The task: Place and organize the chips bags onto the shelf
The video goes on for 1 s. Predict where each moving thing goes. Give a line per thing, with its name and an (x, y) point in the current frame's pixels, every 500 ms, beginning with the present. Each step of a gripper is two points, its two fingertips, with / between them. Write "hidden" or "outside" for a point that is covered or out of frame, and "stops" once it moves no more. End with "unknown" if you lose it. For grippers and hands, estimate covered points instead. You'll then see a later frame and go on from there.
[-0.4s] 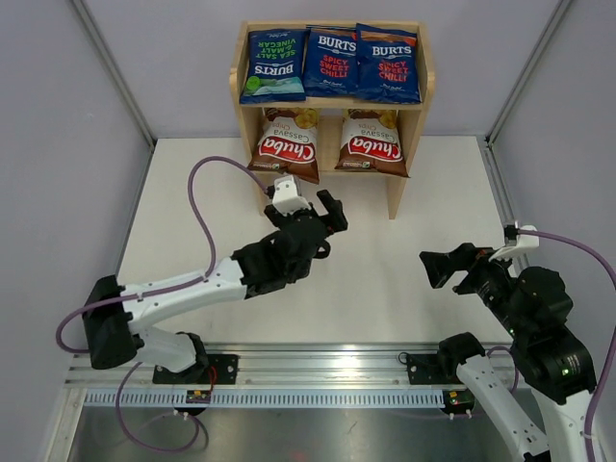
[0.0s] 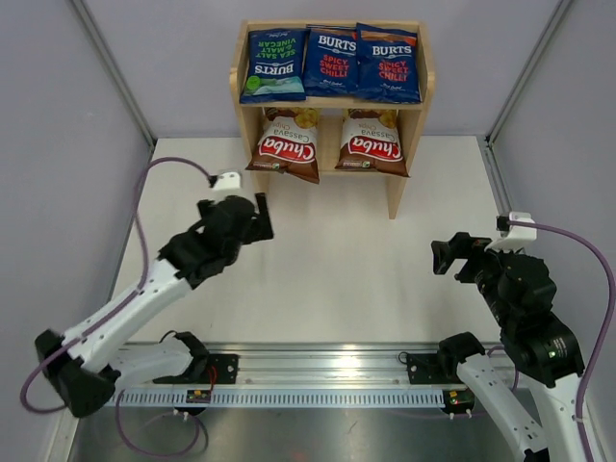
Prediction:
robot's left gripper: (229, 223)/(266, 219) (160, 248)/(198, 240) (149, 254)/(188, 247)
robot's right gripper: (435, 242)/(473, 244) (443, 245)/(483, 249) (457, 252)/(498, 255)

